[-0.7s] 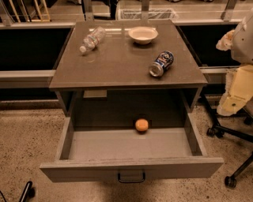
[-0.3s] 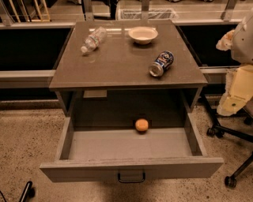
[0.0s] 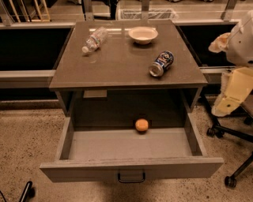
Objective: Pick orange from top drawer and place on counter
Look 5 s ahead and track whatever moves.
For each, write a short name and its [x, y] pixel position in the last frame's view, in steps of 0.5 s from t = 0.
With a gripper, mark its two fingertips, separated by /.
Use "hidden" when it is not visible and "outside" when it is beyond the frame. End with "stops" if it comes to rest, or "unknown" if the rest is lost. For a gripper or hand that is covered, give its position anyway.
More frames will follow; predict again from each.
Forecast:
robot gripper: [214, 113]/[210, 49] [166, 146]/[161, 89] [149, 156]/[145, 104] [149, 155]/[151, 106] [153, 155]/[163, 110] [148, 140]/[156, 115] [145, 131]/[151, 118] [142, 134]/[153, 114] [138, 132]/[147, 114] [134, 129]/[139, 117] [131, 131]/[134, 119]

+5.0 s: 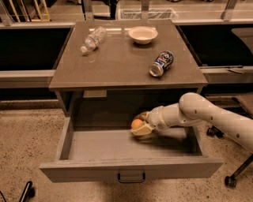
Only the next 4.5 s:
orange: [138, 125] [126, 115] [121, 99] [119, 80] [117, 60] [115, 62] [113, 63] [112, 64] stops
robot gripper: [131, 131]/[134, 119] [120, 123]/[121, 108] [114, 107]/[116, 92] [112, 88]/[114, 73] [109, 69]/[112, 54] [108, 70]/[112, 57] [106, 70]/[111, 59] [105, 71]/[110, 60] [104, 72]/[114, 49] [102, 73]/[118, 38]

